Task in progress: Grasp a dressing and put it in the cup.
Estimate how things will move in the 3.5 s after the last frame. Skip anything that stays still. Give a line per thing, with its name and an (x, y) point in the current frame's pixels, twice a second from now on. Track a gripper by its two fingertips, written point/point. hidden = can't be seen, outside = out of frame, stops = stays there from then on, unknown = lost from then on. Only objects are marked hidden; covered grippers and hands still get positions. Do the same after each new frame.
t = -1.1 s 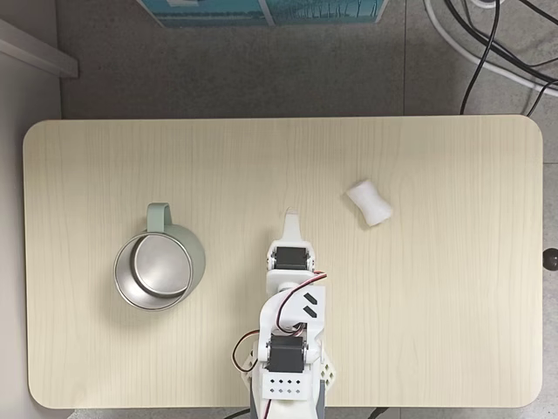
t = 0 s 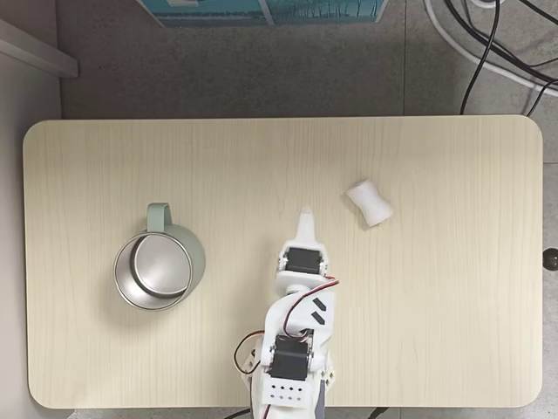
white gauze dressing roll: (370, 203) (370, 203) (370, 203) (370, 203) (357, 202) (275, 186) (152, 246) (159, 261)
white robot gripper: (306, 208)/(306, 212) (388, 175)/(378, 196) (393, 175)/(367, 215) (377, 192)/(364, 214) (360, 192)/(353, 209) (276, 175)/(276, 193) (143, 239)/(156, 252) (151, 254)/(164, 268)

